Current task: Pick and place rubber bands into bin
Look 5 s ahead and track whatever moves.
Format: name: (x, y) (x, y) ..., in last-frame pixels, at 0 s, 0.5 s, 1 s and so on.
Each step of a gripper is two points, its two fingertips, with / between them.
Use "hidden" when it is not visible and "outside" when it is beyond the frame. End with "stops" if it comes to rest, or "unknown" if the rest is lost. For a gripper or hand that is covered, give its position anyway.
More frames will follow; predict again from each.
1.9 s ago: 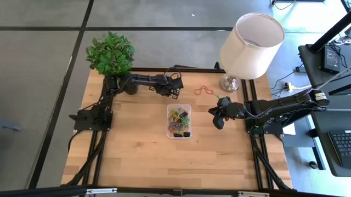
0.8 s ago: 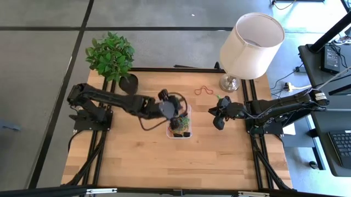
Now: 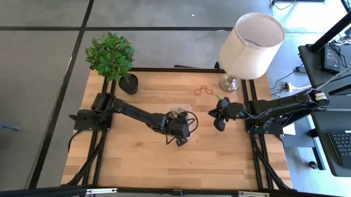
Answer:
green rubber band: (219, 99) (219, 99) hidden hidden hidden hidden (180, 111) hidden hidden (173, 118) (174, 117)
robot's left gripper: (182, 128)/(182, 129) (181, 120)/(183, 124) (166, 108)/(167, 111) (154, 110)/(154, 110) (152, 111)/(152, 111) (154, 110)/(154, 110) (155, 110)/(155, 110) (156, 108)/(156, 108) (150, 113)/(150, 113) (144, 112)/(144, 112) (139, 110)/(139, 110)
robot's right gripper: (208, 114)/(208, 112) (208, 114)/(209, 113) (207, 106)/(208, 104) (215, 103)/(222, 102) (220, 101)/(226, 100) (219, 104)/(219, 104) (194, 105)/(194, 105) (179, 116)/(179, 116) (178, 117)/(180, 113) (178, 118)/(182, 111) (178, 116)/(181, 109)

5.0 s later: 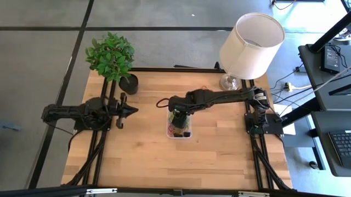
red rubber band: (203, 90) hidden hidden (203, 90) (202, 91) (200, 93) (198, 95) hidden hidden hidden (182, 121)
robot's right gripper: (178, 116)/(181, 109) (187, 107)/(192, 100) (192, 99)/(198, 93) (200, 93)/(207, 91) (205, 90)/(211, 88) (204, 95)/(206, 93) (201, 92)/(201, 92) (191, 91)/(191, 91) (179, 106)/(179, 106) (178, 119)/(179, 118) (180, 115)/(183, 111)

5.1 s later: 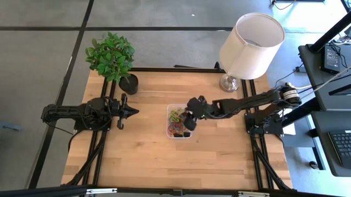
robot's right gripper: (182, 114)/(185, 110) (198, 121)/(198, 120) (211, 119)/(211, 119) (218, 117)/(217, 117) (226, 115)/(226, 115) (222, 116)/(222, 116) stops

